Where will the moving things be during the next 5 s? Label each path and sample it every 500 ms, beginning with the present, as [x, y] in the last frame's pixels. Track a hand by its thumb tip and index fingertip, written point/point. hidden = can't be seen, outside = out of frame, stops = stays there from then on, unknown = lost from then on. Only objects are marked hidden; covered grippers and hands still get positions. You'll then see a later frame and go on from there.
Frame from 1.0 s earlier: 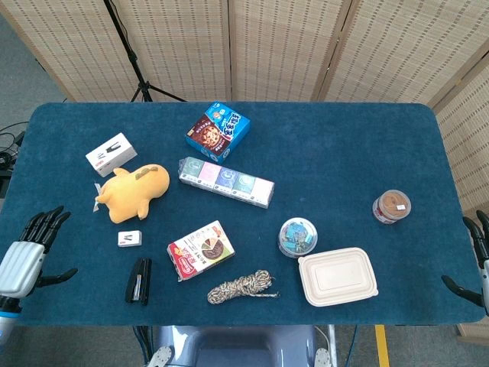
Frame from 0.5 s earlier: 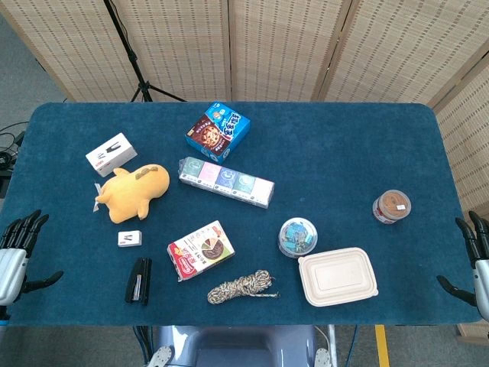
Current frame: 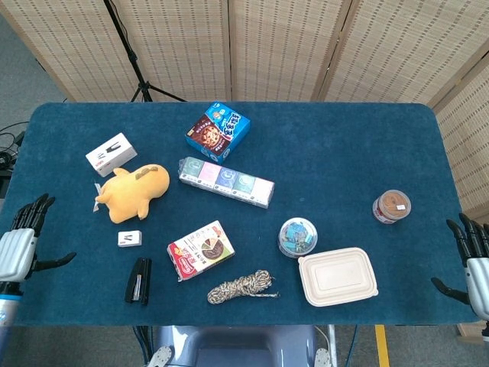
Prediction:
left robot hand: [76, 253]/[55, 198] [122, 194]/[94, 156] [162, 169]/[132, 140] [176, 167]/[147, 143] [169, 179]/[140, 153] [154, 188]/[125, 161] [155, 185]/[129, 155] [172, 173]/[146, 142] [185, 168]/[159, 139] [180, 180]/[157, 151] [163, 184]/[140, 155]

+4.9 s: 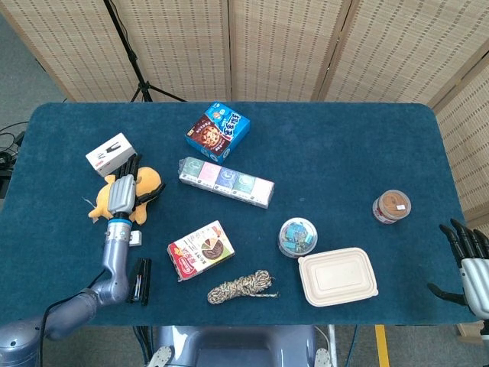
left robot hand: [164, 183]/[141, 154] [153, 188]/[129, 160] [148, 191]/[125, 163] [155, 183]/[132, 150] [179, 174]/[156, 143] [173, 180]/[150, 152] [157, 188]/[134, 159] [143, 195]/[120, 165] [133, 196]/[111, 165] [119, 205]/[101, 163] [102, 219]/[86, 164]

